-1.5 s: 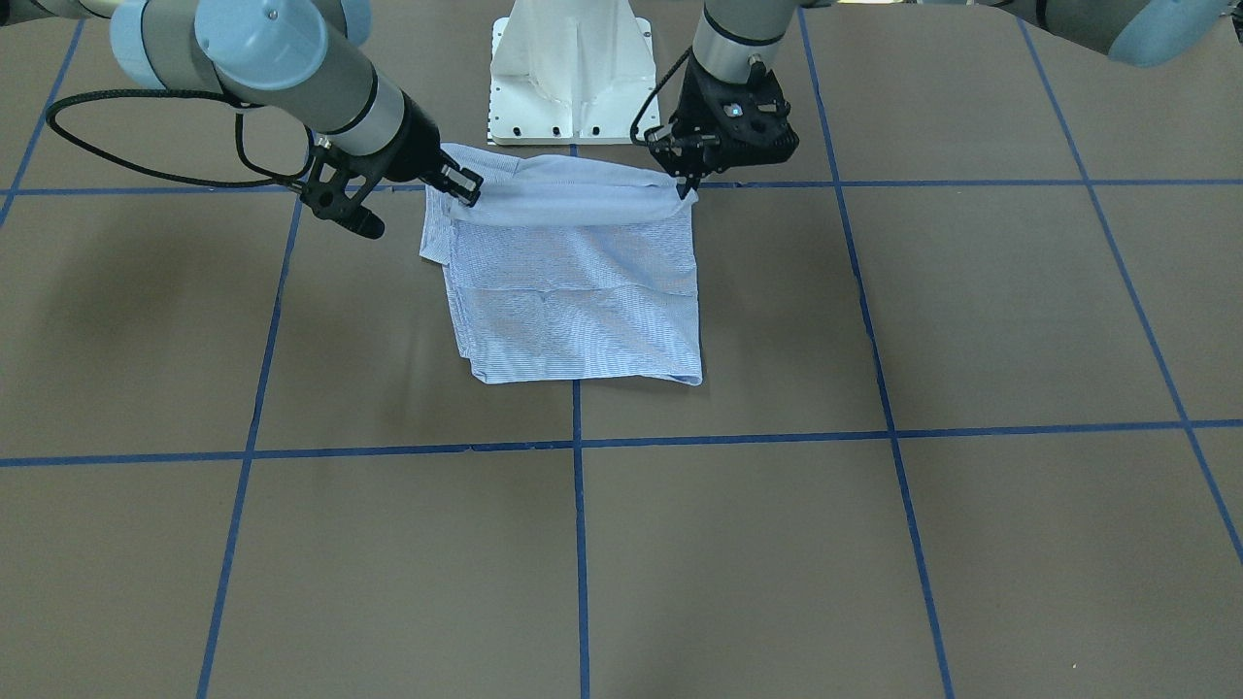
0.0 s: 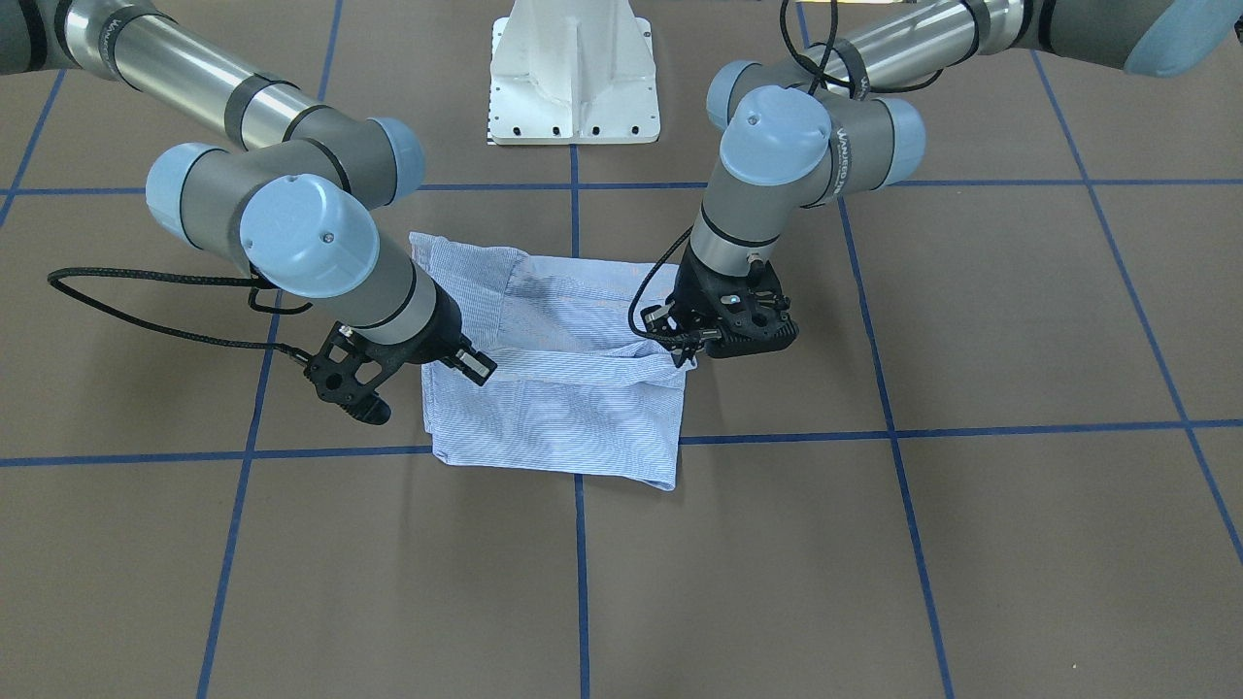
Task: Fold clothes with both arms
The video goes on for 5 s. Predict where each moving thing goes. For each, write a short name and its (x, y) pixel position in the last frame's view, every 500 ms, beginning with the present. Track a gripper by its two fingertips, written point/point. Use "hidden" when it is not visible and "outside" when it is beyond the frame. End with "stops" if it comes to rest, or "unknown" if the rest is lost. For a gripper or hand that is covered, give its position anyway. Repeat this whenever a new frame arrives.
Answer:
light blue striped shirt: (557, 363) (563, 376) (563, 377) (563, 377) (563, 377) (562, 384) stops
robot's left gripper: (680, 364)/(679, 365) (730, 398)/(709, 403) (792, 405)/(722, 422) (867, 416)/(794, 428) (898, 416)/(823, 427) (906, 416)/(833, 428) (905, 415)/(832, 427) (951, 423)/(872, 429) (1125, 392)/(1039, 387) outside outside
robot's right gripper: (476, 368)/(475, 367) (484, 393)/(448, 366) (525, 377)/(466, 344) (621, 323)/(554, 315) (651, 356)/(583, 359) (627, 406)/(558, 412) (598, 469)/(525, 476) (563, 503)/(480, 514) (340, 498)/(242, 517) outside outside

